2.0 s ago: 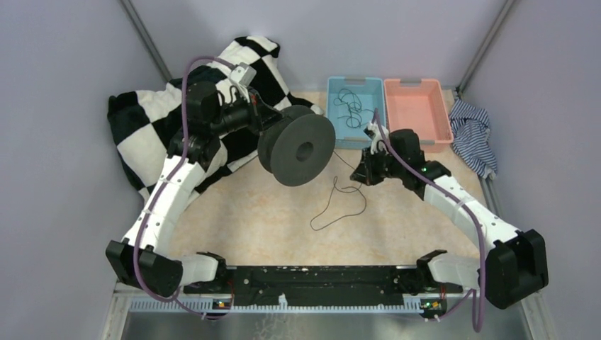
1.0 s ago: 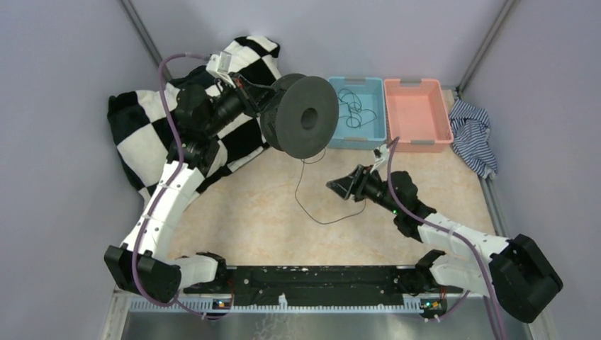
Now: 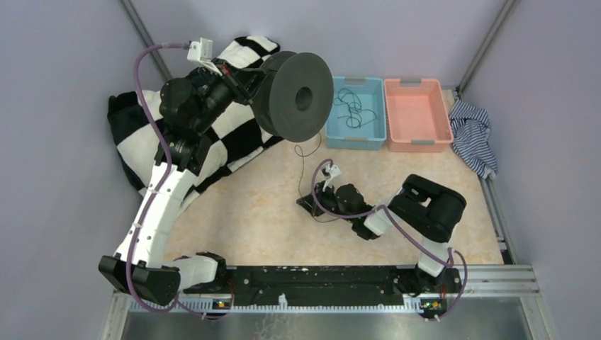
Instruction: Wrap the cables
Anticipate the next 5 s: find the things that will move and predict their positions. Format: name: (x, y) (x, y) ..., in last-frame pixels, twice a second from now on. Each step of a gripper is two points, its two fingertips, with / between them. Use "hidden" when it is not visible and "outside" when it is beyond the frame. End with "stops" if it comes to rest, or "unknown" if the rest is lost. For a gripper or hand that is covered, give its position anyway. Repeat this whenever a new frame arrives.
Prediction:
dark gray spool: (292, 97) (273, 87) (273, 100) (296, 131) (303, 172) (299, 183) (294, 158) (284, 116) (271, 122) (275, 140) (283, 160)
thin black cable: (306, 175) (303, 182) (320, 179) (312, 155) (327, 144) (352, 161) (363, 179) (356, 181) (331, 199) (312, 203) (300, 199)
robot's left gripper: (266, 69)/(266, 69) (247, 66)/(247, 66) (248, 79)/(248, 79) (295, 108)/(295, 108) (308, 154)/(308, 154) (307, 167)/(307, 167) (283, 125)/(283, 125) (257, 94)/(257, 94) (242, 103)/(242, 103) (259, 123)/(259, 123) (275, 135)/(275, 135)
robot's right gripper: (297, 200)/(297, 200) (298, 210)/(298, 210) (316, 201)/(316, 201) (310, 164)/(311, 164) (345, 119)/(346, 119) (361, 153)/(361, 153) (358, 177)/(358, 177) (351, 191)/(351, 190) (326, 210)/(326, 210) (291, 203)/(291, 203) (281, 185)/(281, 185)

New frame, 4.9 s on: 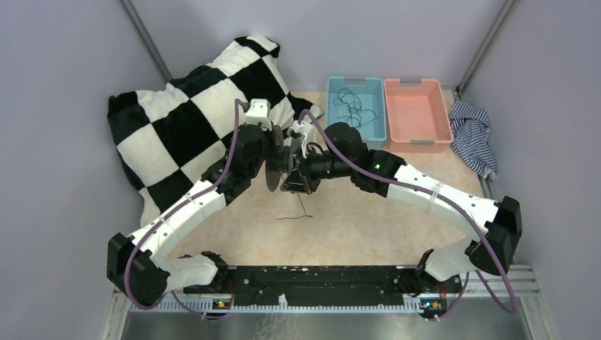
dark gray spool: (283, 158) (287, 172) (290, 186) (296, 172) (300, 153) (300, 131) (300, 121) (302, 120) (304, 119) stops
thin black cable: (298, 201) (313, 183) (325, 180) (334, 190) (311, 172) (296, 139) (312, 150) (311, 168) (304, 165) (315, 162) (310, 166)
robot's left gripper: (274, 133)/(274, 133) (285, 145)/(285, 145) (295, 158)/(295, 158) (299, 151)/(299, 151) (299, 122)/(299, 122) (292, 89)/(292, 89) (290, 83)/(290, 83) (292, 84)/(292, 84) (293, 82)/(293, 82) stops
robot's right gripper: (281, 188)/(281, 187) (295, 166)/(295, 166) (311, 161)/(312, 161) (325, 163)/(338, 157) (350, 164)/(365, 161) (346, 175)/(359, 168) (332, 168)/(342, 160) (325, 165)/(333, 158) (319, 168)/(326, 164) (321, 174)/(326, 172) (317, 173)/(318, 172)

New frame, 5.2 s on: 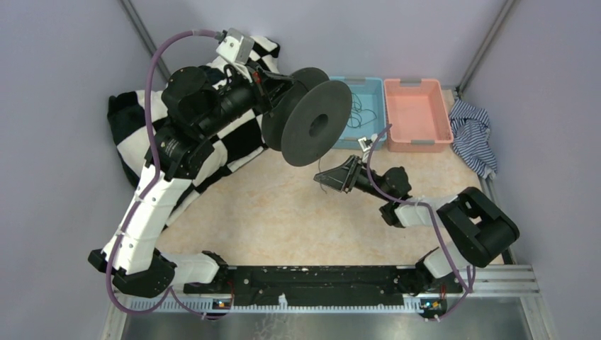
dark gray spool: (307, 116) (306, 117) (306, 117) (306, 117) (304, 116) (303, 122) (299, 135) (299, 149) (302, 161) (303, 167) (301, 166)
thin black cable: (319, 167) (317, 163) (307, 167) (319, 171) (319, 169) (309, 177) (305, 169) (306, 155) (312, 147) (315, 143) (317, 154)
robot's left gripper: (294, 79)/(294, 79) (295, 80)/(295, 80) (295, 80)/(295, 80) (294, 80)/(294, 80) (291, 80)/(291, 80) (288, 100)/(288, 100) (285, 108)/(285, 108) (292, 125)/(292, 125) (303, 134)/(303, 134) stops
robot's right gripper: (314, 176)/(315, 175) (313, 177)/(313, 177) (311, 179)/(311, 179) (306, 181)/(306, 181) (306, 188)/(306, 188) (301, 194)/(301, 194) (287, 192)/(287, 192) (295, 149)/(296, 149) (306, 143)/(306, 143) (322, 140)/(322, 139) (326, 157)/(326, 157)

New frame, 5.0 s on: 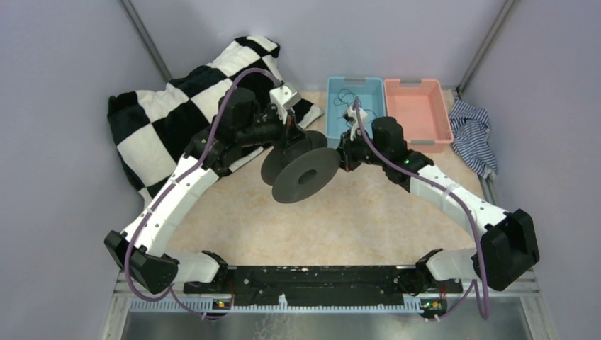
dark gray spool: (300, 166) (306, 163) (310, 157) (309, 146) (306, 138) (303, 137) (303, 151) (301, 131) (297, 117) (294, 121) (290, 131)
thin black cable: (317, 155) (321, 169) (325, 166) (334, 177) (324, 171) (313, 156) hidden hidden hidden hidden hidden
robot's left gripper: (307, 135)/(307, 135) (311, 127)/(311, 127) (307, 119)/(307, 119) (288, 119)/(288, 119) (281, 120)/(281, 120) (276, 122)/(276, 122) (282, 130)/(282, 130) (278, 108)/(278, 108) (278, 88)/(278, 88) (282, 82)/(282, 82) (284, 89)/(284, 89)
robot's right gripper: (326, 159)/(326, 159) (324, 178)/(324, 178) (325, 174)/(325, 174) (320, 167)/(320, 167) (311, 160)/(312, 160) (307, 168)/(308, 168) (334, 182)/(345, 175) (358, 165)/(378, 168) (348, 159)/(365, 150) (359, 142)/(379, 129) (352, 139)/(361, 129)

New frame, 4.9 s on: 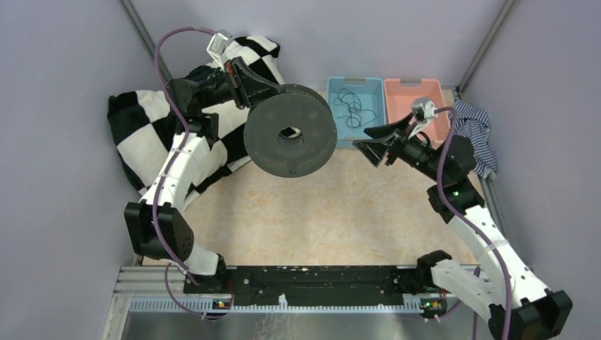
dark gray spool: (290, 131) (290, 131) (290, 132) (291, 132) (295, 134) (296, 137) (296, 136) (296, 134) (297, 132) (287, 101) (280, 92)
thin black cable: hidden hidden hidden hidden hidden hidden hidden hidden (309, 184) (290, 162) (281, 162)
robot's left gripper: (284, 89)/(284, 89) (284, 90)/(284, 90) (284, 91)/(284, 91) (284, 91)/(284, 91) (285, 93)/(285, 93) (283, 104)/(283, 104) (280, 101)/(280, 101) (279, 101)/(279, 101) (280, 98)/(280, 98) (255, 56)/(255, 56) (251, 54)/(251, 54)
robot's right gripper: (355, 139)/(365, 129) (342, 139)/(346, 129) (332, 139)/(334, 133) (331, 137)/(331, 136) (325, 151)/(325, 151) (317, 151)/(317, 150) (323, 155)/(326, 149) (332, 163)/(338, 155) (337, 165)/(348, 156) (334, 172)/(346, 167) (307, 163)/(317, 156)

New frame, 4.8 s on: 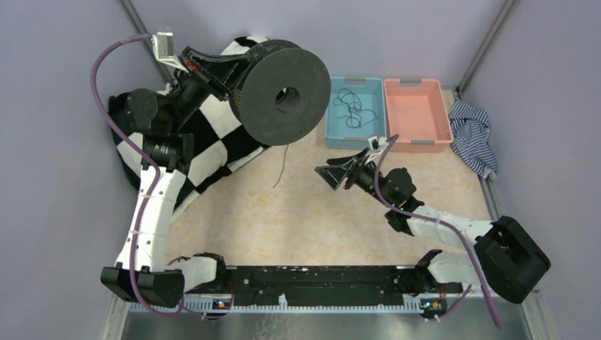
dark gray spool: (280, 92) (279, 91) (278, 91) (277, 91) (276, 90) (274, 91) (274, 112) (278, 132) (284, 150) (287, 163) (287, 168)
thin black cable: (283, 164) (279, 158) (284, 155) (289, 157) (288, 158) (287, 159) (274, 169) (270, 172) (278, 157) (285, 147) (290, 145)
robot's left gripper: (251, 54)/(251, 54) (250, 54)/(250, 54) (249, 54)/(249, 54) (248, 54)/(248, 54) (248, 53)/(248, 53) (244, 55)/(244, 55) (250, 87)/(250, 87) (263, 104)/(263, 104) (278, 119)/(278, 119) (284, 134)/(284, 134) (285, 137)/(285, 137)
robot's right gripper: (316, 167)/(327, 160) (295, 159)/(303, 152) (289, 158)/(294, 153) (283, 155)/(284, 154) (282, 156)/(282, 156) (280, 163)/(280, 163) (271, 175)/(271, 175) (256, 178)/(257, 177) (267, 151)/(267, 151) (275, 145)/(275, 145) (288, 143)/(289, 143)

